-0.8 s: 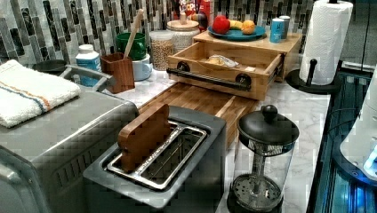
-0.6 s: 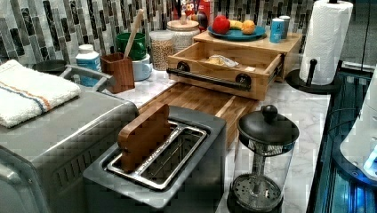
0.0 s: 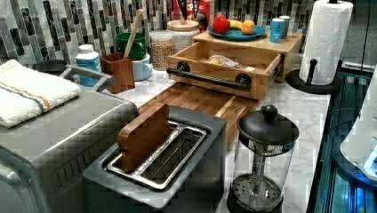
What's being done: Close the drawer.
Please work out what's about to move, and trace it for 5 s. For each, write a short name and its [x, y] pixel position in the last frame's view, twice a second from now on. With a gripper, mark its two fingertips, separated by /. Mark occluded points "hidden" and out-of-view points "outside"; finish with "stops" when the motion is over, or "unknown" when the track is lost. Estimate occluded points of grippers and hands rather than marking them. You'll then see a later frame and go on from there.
wooden drawer with black handle: [224, 70] [224, 70] [224, 70] [224, 70] [224, 70] [224, 70] [224, 70] [224, 70] [227, 67] [232, 63] [236, 60]
black robot gripper: [185, 19]/[183, 18] [176, 25]/[174, 24] [179, 40]/[177, 39] [182, 55]/[180, 54] [187, 71]/[185, 70] [191, 88]/[189, 87] [195, 94]/[192, 93] [201, 93]/[199, 92] [207, 89]/[204, 88] [214, 83]/[211, 82] [221, 77]/[218, 76]

